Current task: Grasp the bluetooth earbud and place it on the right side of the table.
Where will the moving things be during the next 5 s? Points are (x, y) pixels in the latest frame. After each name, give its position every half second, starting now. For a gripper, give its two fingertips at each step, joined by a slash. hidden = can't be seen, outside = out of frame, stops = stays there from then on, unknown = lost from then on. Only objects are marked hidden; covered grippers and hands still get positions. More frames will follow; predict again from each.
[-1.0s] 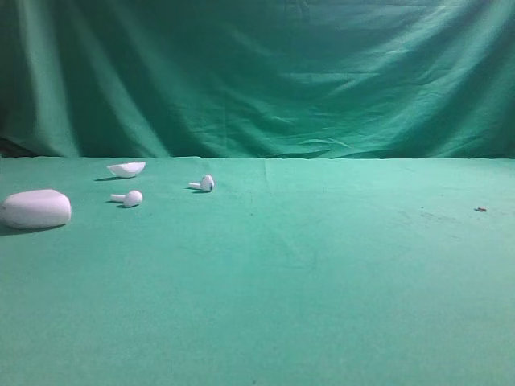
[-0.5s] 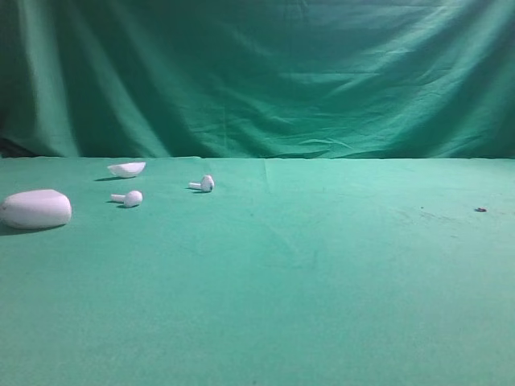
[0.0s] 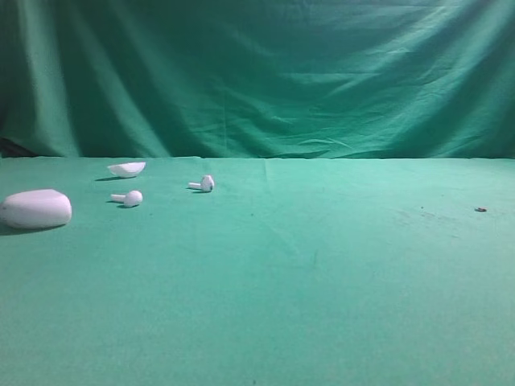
white bluetooth earbud: (204, 184) (204, 184) (204, 184) (204, 184) (204, 184) (204, 184) (204, 184) (208, 184) (216, 83) (306, 7) hidden
black robot gripper: outside outside outside outside (275, 78)/(287, 80) (219, 149)/(255, 144) (183, 193)/(233, 187) (200, 190)/(216, 188) (209, 84)/(225, 85) (301, 7)/(314, 7) outside

